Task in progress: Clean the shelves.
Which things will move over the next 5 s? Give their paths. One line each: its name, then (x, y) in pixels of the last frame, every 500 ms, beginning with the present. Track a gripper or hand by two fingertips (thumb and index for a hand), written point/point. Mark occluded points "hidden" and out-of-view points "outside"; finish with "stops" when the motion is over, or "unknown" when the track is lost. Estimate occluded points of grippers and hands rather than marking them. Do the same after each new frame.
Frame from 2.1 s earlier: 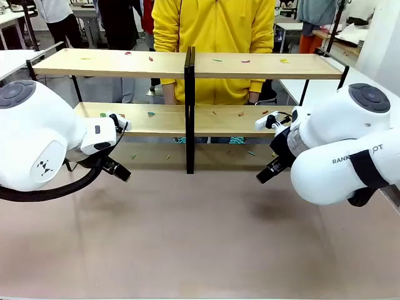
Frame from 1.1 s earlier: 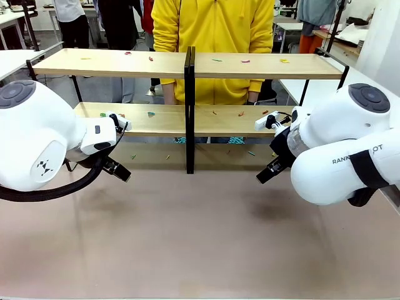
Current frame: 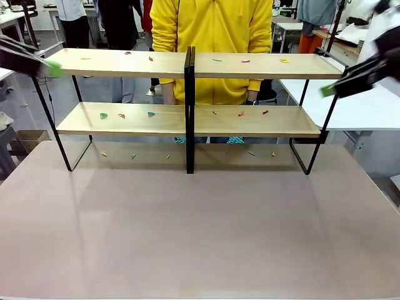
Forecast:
turquoise microfiber duster: (184, 139) (183, 137) (190, 101) (209, 36) (187, 2) (184, 1) (180, 2) (149, 6) (150, 16) stops
hand on the left: (178, 125)/(174, 133) (176, 122)/(173, 130) (189, 85)/(190, 97) (196, 26)/(207, 37) (177, 0)/(181, 0) outside (177, 2)/(175, 0) (177, 7)/(169, 4) (177, 14)/(170, 13) stops
robot's left gripper: (70, 79)/(48, 62) outside outside (10, 48)/outside (11, 50)/outside (11, 50)/outside (11, 50)/outside (11, 49)/outside (11, 49)/outside (26, 42)/(10, 41) outside/(92, 35)
robot's right gripper: (340, 83)/(315, 98) (381, 49)/(353, 68) (377, 51)/(349, 70) (376, 52)/(348, 71) (378, 51)/(349, 69) (385, 45)/(355, 61) (393, 47)/(363, 55) outside/(370, 50) stops

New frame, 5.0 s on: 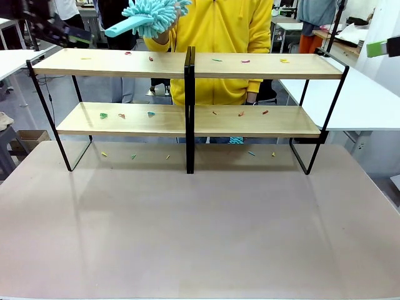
turquoise microfiber duster: (236, 139) (236, 139) (236, 139) (236, 139) (238, 139) (244, 140) (235, 140) (226, 140) (218, 135) (213, 112) (208, 90)
hand on the left: (178, 15)/(171, 14) (178, 14)/(171, 13) (181, 14)/(173, 14) (182, 14)/(175, 14) (183, 11)/(177, 13) (199, 3)/(191, 4) (193, 49)/(186, 52) (188, 96)/(182, 101) (185, 127)/(180, 134) (190, 100)/(185, 107) (195, 74)/(190, 79)
hand on the right: (243, 125)/(246, 133) (243, 125)/(246, 133) (243, 125)/(246, 133) (244, 125)/(247, 133) (245, 125)/(248, 133) (251, 126)/(254, 134) (246, 129)/(247, 137) (241, 132)/(241, 140) (238, 134)/(237, 142) (245, 130)/(246, 138) (253, 126)/(255, 134)
robot's left gripper: outside/(92, 35) (104, 7)/(103, 46) (138, 1)/(135, 41) (145, 9)/(143, 36) (147, 16)/(146, 33) (144, 21)/(144, 26) outside outside outside outside outside/(63, 1)

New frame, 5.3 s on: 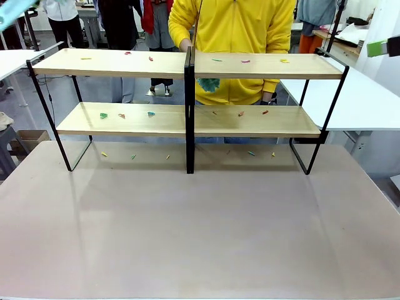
turquoise microfiber duster: (15, 11) (102, 9) (161, 8) (176, 9) (192, 9) (210, 12) (212, 34) (211, 55) (228, 56) (250, 52) (264, 51)
turquoise microfiber duster: (205, 76) (220, 86) (239, 94) (265, 97) (292, 99) (259, 93) hidden hidden hidden hidden (169, 73)
yellow paper scrap: (284, 61) (284, 61) (284, 61) (284, 61) (284, 61) (284, 61) (284, 61) (284, 61) (286, 61) (287, 61) (300, 88)
brown paper scrap: (214, 112) hidden hidden hidden (323, 156) (320, 155) stops
orange paper scrap: (241, 114) (241, 114) (254, 120) (287, 137) (320, 153) (328, 157) stops
red paper scrap: (266, 112) (266, 112) (275, 119) (298, 135) (320, 152) (324, 156) stops
hand on the left: (198, 58)/(193, 62) (219, 61)/(214, 67) (239, 65)/(235, 72) (255, 68)/(252, 76) (271, 71)/(270, 80) (238, 81)/(234, 90) (189, 121)/(185, 131) (170, 133)/(165, 141) (166, 107)/(161, 113) (165, 72)/(158, 77) (157, 43)/(149, 48)
hand on the right: (258, 124)/(260, 132) (258, 123)/(261, 131) (259, 122)/(261, 131) (259, 122)/(261, 131) (259, 122)/(261, 131) (258, 122)/(260, 131) (248, 131)/(249, 140) (243, 135)/(246, 142) (246, 132)/(250, 140) (251, 128)/(254, 136) (253, 126)/(255, 134)
robot's left gripper: outside (94, 8)/(90, 13) (174, 1)/(169, 6) outside (170, 3)/(165, 9) (220, 11)/(214, 16) (218, 47)/(213, 49) (222, 68)/(217, 69) (240, 63)/(234, 65) (258, 63)/(252, 65) (260, 62)/(255, 63)

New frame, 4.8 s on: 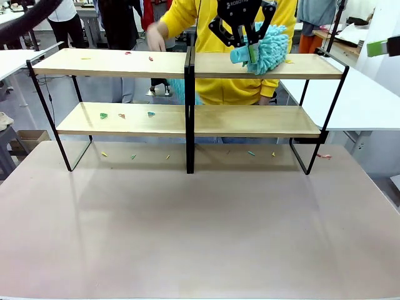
turquoise microfiber duster: (262, 49) (265, 53) (268, 56) (258, 41) (243, 22) (229, 30) (215, 44) (206, 40) (151, 33) (84, 26) (17, 20)
turquoise microfiber duster: (178, 82) (156, 59) (133, 36) (107, 35) (79, 40) (99, 43) (132, 47) hidden hidden hidden (164, 84)
yellow paper scrap: (86, 59) (86, 59) (86, 59) hidden hidden hidden (96, 192) stops
pink paper scrap: (127, 53) (124, 53) (121, 53) hidden hidden hidden (94, 187) stops
red paper scrap: (151, 59) (139, 58) (127, 58) hidden hidden hidden (130, 181) stops
yellow paper scrap: (288, 61) (317, 128) (346, 194) (352, 208) stops
hand on the left: (164, 51)/(157, 56) (147, 31)/(138, 36) (130, 11)/(119, 15) (101, 7)/(90, 11) (70, 6)/(58, 10) (88, 22)/(79, 27) (118, 41)/(112, 49) (161, 114)/(158, 124) (164, 109)/(161, 118) (157, 81)/(152, 88) (149, 52)/(143, 59)
hand on the right: (254, 126)/(256, 134) (252, 126)/(254, 134) (249, 125)/(251, 133) (246, 125)/(248, 133) (243, 125)/(244, 133) (239, 126)/(241, 135) (236, 128)/(238, 136) (234, 132)/(234, 140) (237, 130)/(236, 138) (240, 126)/(241, 135) (244, 122)/(246, 131)
robot's left gripper: (258, 61)/(253, 62) (264, 66)/(259, 67) (241, 58)/(237, 60) (224, 37)/(220, 38) outside/(175, 0) (181, 41)/(178, 43) (174, 49)/(171, 51) (172, 46)/(169, 47) (107, 5)/(105, 9) outside outside

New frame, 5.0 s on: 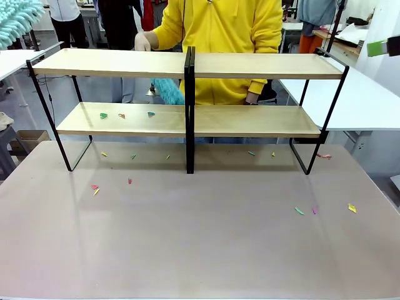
turquoise microfiber duster: (17, 20) (17, 18) (28, 30) (35, 41) (42, 62) (52, 93) (62, 125) (80, 152) (104, 177) (127, 195) (147, 183)
turquoise microfiber duster: (164, 84) (161, 89) (131, 92) (93, 95) (99, 105) (130, 119) (161, 133) (182, 137) (195, 135) (206, 132) (208, 124)
hand on the left: (149, 52)/(143, 59) (154, 55)/(148, 61) (138, 55)/(130, 60) (117, 54)/(107, 58) (121, 67)/(112, 72) (139, 89)/(132, 95) (157, 111)/(151, 118) (168, 114)/(164, 122) (176, 105)/(172, 112) (186, 97)/(182, 103) (204, 94)/(200, 98)
hand on the right: (244, 122)/(246, 131) (246, 122)/(247, 130) (244, 121)/(246, 130) (240, 121)/(242, 130) (237, 122)/(239, 131) (235, 123)/(236, 133) (233, 125)/(234, 135) (234, 125)/(235, 135) (237, 124)/(239, 134) (242, 123)/(244, 132) (254, 120)/(256, 129)
robot's left gripper: outside outside outside outside outside outside outside outside (16, 257)/(15, 257) (115, 214)/(110, 216) (142, 205)/(138, 207)

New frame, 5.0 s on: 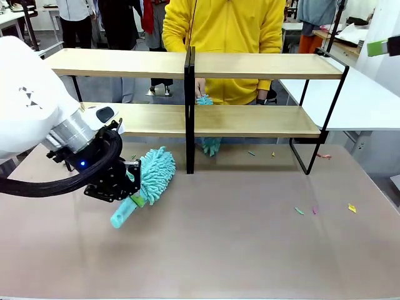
turquoise microfiber duster: (147, 183) (123, 183) (71, 175) (53, 171) (62, 173) (94, 189) (122, 188) (141, 180) (154, 166) (154, 163) (152, 163)
turquoise microfiber duster: (208, 124) (210, 131) (232, 133) (261, 134) (286, 136) (273, 126) (253, 130) (259, 130) (282, 122) (235, 127) (191, 136)
brown paper scrap: (228, 152) (228, 152) hidden hidden hidden hidden hidden hidden (302, 151) stops
teal paper scrap: (251, 153) (251, 153) hidden hidden hidden (295, 156) (295, 156) hidden hidden hidden hidden
yellow paper scrap: (273, 154) (273, 154) (273, 154) hidden hidden (299, 154) (299, 154) (302, 153) (308, 152) stops
hand on the left: (204, 94)/(200, 98) (216, 102)/(210, 106) (235, 103)/(229, 107) (256, 103)/(250, 107) (273, 103)/(268, 108) (262, 96)/(257, 101) (249, 100)/(243, 104) (252, 101)/(247, 106) (263, 97)/(259, 103) (227, 95)/(223, 101) (191, 94)/(188, 101)
hand on the right: (254, 120)/(256, 129) (257, 119)/(259, 128) (259, 118)/(261, 127) (260, 118)/(262, 127) (261, 118)/(263, 126) (261, 118)/(264, 127) (262, 119)/(265, 127) (263, 119)/(265, 127) (264, 119)/(266, 127) (263, 120)/(266, 129) (261, 122)/(264, 131)
robot's left gripper: (142, 205)/(138, 207) (136, 208)/(131, 210) outside outside outside (63, 220)/(59, 220) (112, 211)/(108, 211) (136, 201)/(133, 201) (144, 186)/(140, 187) (151, 180)/(147, 181) (145, 183)/(141, 184)

